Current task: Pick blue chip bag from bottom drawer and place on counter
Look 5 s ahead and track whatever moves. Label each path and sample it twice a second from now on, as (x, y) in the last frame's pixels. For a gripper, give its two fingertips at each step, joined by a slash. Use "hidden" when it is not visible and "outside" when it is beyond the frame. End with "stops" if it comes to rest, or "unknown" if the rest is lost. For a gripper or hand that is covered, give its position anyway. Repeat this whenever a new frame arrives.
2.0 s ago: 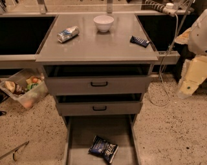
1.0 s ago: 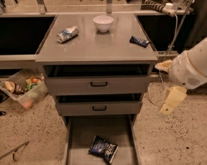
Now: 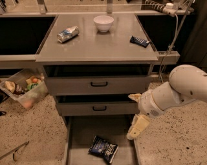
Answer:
blue chip bag: (103, 149) (103, 149) (103, 149) (103, 149) (103, 149) (103, 149) (103, 149) (103, 149) (102, 149) (101, 149) (100, 145)
robot gripper with yellow fingers: (129, 138)/(129, 96) (122, 146)/(124, 107) (113, 153)/(118, 120) (111, 154)/(117, 123) (109, 155)/(117, 127) (107, 155)/(116, 130) (105, 155)/(114, 132) (102, 159)/(109, 138) (101, 158)/(108, 141) (101, 157)/(106, 144) (101, 152)/(106, 141)

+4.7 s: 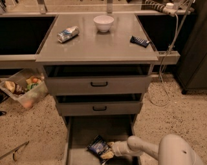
blue chip bag: (101, 150) (99, 143) (98, 137) (97, 131) (97, 128) (97, 120) (96, 106) (97, 100) (95, 96) (90, 84) (86, 64)
robot gripper with yellow fingers: (101, 157)/(106, 144) (101, 150)/(105, 139) (101, 142)/(105, 133) (102, 136)/(105, 128) (102, 133)/(105, 124) (102, 126)/(105, 117) (104, 112)/(107, 102) (104, 104)/(107, 94) (103, 102)/(106, 91) (100, 91)/(104, 78) (97, 72)/(102, 58)

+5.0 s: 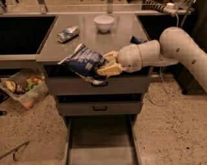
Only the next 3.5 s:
blue chip bag: (86, 64) (79, 49) (72, 35) (82, 17) (88, 27) (92, 33) (93, 35) (93, 35)
robot gripper with yellow fingers: (97, 72)/(102, 58) (90, 57)/(95, 44) (83, 43)/(87, 29) (89, 27)/(94, 13) (94, 35)/(99, 25) (95, 40)/(100, 31) (96, 42)/(101, 33) (96, 42)/(101, 33)

